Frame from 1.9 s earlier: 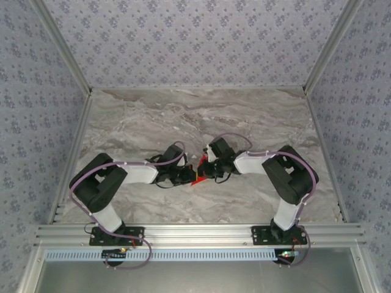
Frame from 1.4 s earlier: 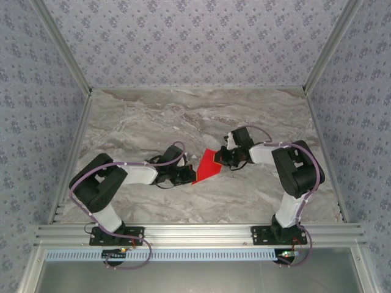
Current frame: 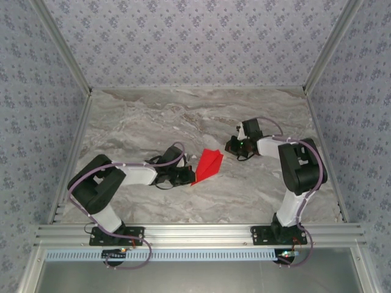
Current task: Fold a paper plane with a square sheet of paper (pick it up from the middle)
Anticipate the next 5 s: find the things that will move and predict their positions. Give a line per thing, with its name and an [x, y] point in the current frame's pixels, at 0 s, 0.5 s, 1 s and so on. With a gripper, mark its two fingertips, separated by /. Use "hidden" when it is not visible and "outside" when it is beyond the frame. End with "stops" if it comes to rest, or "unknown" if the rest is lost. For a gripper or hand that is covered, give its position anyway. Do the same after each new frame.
red folded paper: [207, 165] [207, 165] [207, 165] [207, 165] [207, 165] [207, 165] [208, 158] [208, 149] [207, 134] [203, 136] [192, 144]
robot's left gripper: [194, 181]/[195, 181] [194, 181]/[195, 180] [193, 184]/[193, 184] [188, 185]/[189, 184] [170, 161]/[188, 157] [168, 162]/[186, 156] [169, 164]/[185, 155] [181, 164]/[192, 153] [197, 154]/[202, 146] [199, 143]/[200, 141] [190, 145]/[191, 144]
robot's right gripper: [225, 149]/[225, 149] [202, 164]/[202, 164] [202, 165]/[202, 165] [203, 164]/[203, 164] [212, 155]/[221, 161] [205, 159]/[212, 163] [203, 159]/[207, 161] [210, 141]/[211, 141] [206, 128]/[206, 129] [203, 129]/[203, 130] [211, 133]/[217, 141]

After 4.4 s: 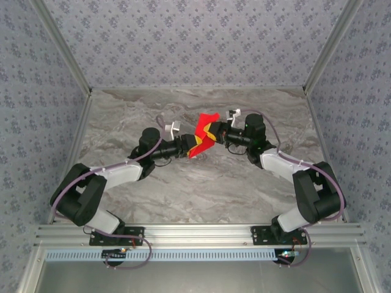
red folded paper: [205, 134] [194, 142] [184, 151] [174, 159] [174, 159] [175, 159] [180, 162] [185, 165] [191, 168] stops
robot's left gripper: [199, 145]/[201, 141] [195, 145]/[195, 145] [162, 147]/[164, 147] [172, 156]/[185, 160] [151, 150]/[172, 144] [138, 166]/[156, 155] [141, 164]/[159, 153] [150, 165]/[166, 154] [160, 170]/[174, 159] [174, 175]/[183, 169] [182, 177]/[188, 171]
robot's right gripper: [203, 129]/[204, 130] [207, 132]/[211, 139] [221, 140]/[233, 148] [225, 146]/[237, 154] [201, 162]/[208, 163] [173, 161]/[177, 161] [187, 171]/[192, 169] [191, 165]/[196, 164] [192, 169]/[197, 169] [197, 170]/[199, 170] [199, 171]/[201, 171]

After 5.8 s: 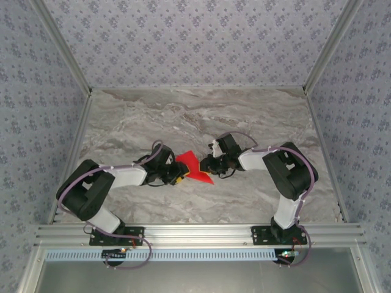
robot's left gripper: [183, 178]/[188, 173] [186, 174]/[189, 171] [188, 173]/[189, 172] [189, 171]/[190, 171] [190, 169]/[190, 169] [190, 170]/[190, 169] [188, 170]/[189, 169] [165, 158]/[173, 149] [173, 171]/[178, 165] [184, 172]/[188, 168] [187, 170]/[190, 168]
robot's right gripper: [199, 170]/[201, 170] [198, 169]/[201, 170] [198, 170]/[201, 170] [200, 170]/[212, 165] [196, 182]/[204, 169] [195, 176]/[198, 169] [196, 173]/[196, 172] [195, 172]/[195, 171] [195, 173]/[195, 173] stops

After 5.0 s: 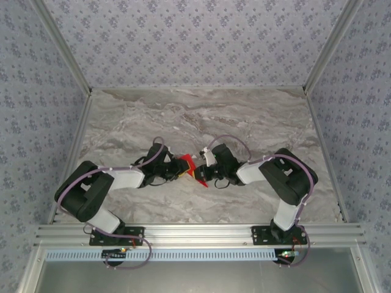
robot's left gripper: [187, 170]/[190, 168] [191, 168]/[193, 165] [191, 168]/[193, 166] [191, 167]/[194, 165] [191, 167]/[194, 164] [192, 173]/[194, 171] [194, 168]/[196, 166] stops
robot's right gripper: [193, 174]/[193, 174] [193, 175]/[194, 175] [193, 175]/[196, 175] [196, 177]/[198, 177] [198, 177]/[199, 177] [198, 177]/[198, 177] [198, 177]/[198, 177] [197, 177]/[198, 177] [200, 178]/[202, 179] [203, 182]/[204, 182] [203, 182]/[205, 182]

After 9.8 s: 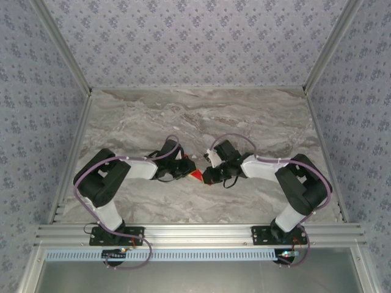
robot's right gripper: [203, 181]/[203, 181] [204, 183]/[204, 183] [204, 183]/[205, 183] [206, 180]/[210, 179] [205, 183]/[208, 182] [205, 182]/[205, 182] [204, 180]/[204, 180] [204, 180]/[204, 180] [204, 181]/[204, 181] [204, 176]/[204, 176] [206, 175]/[210, 175]

